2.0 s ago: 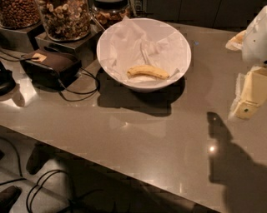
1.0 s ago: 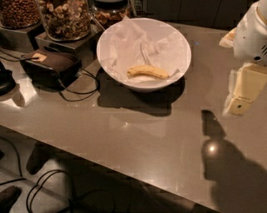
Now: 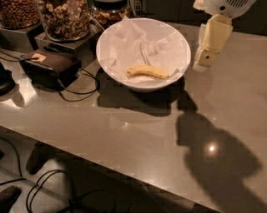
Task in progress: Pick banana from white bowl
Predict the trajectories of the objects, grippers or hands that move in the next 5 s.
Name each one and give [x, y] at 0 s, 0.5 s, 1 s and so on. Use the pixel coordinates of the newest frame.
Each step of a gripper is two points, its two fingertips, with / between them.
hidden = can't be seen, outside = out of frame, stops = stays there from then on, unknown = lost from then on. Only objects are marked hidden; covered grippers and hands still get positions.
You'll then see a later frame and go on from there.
robot gripper: [199, 70]/[195, 7] [179, 58]/[181, 3] [168, 54]/[171, 5] [162, 53]/[163, 10] [155, 53]/[159, 17] [152, 55]/[158, 20] [150, 55]/[159, 23] [151, 55]/[160, 25] [152, 54]/[161, 28] [152, 58]/[160, 33] [152, 62]/[159, 38]

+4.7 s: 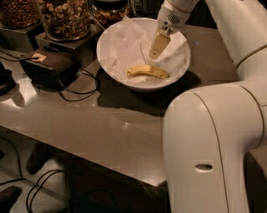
yellow banana: [148, 72] [148, 72] [148, 72] [148, 72] [148, 72] [148, 72] [148, 72] [148, 72] [148, 71] [148, 69] [148, 65]
robot gripper: [152, 59]/[160, 35] [153, 64]/[159, 39] [152, 69]/[158, 44] [151, 71]/[157, 46] [151, 73]/[156, 49] [151, 75]/[156, 51] [151, 77]/[155, 54] [151, 78]/[155, 57] [152, 77]/[155, 61] [153, 74]/[154, 63] [153, 70]/[155, 59]

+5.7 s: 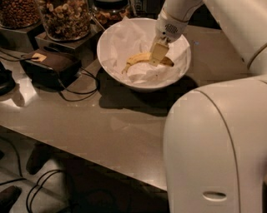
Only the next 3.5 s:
yellow banana: [149, 59] [149, 52] [150, 44] [155, 46] [161, 47] [170, 49] [176, 61] [179, 69]
robot gripper: [153, 65]/[155, 54] [154, 57]/[156, 47] [155, 50]/[158, 40] [160, 53]/[163, 41] [167, 54]/[170, 42] [176, 58]/[179, 45] [183, 70]/[185, 56] [186, 78]/[189, 64]

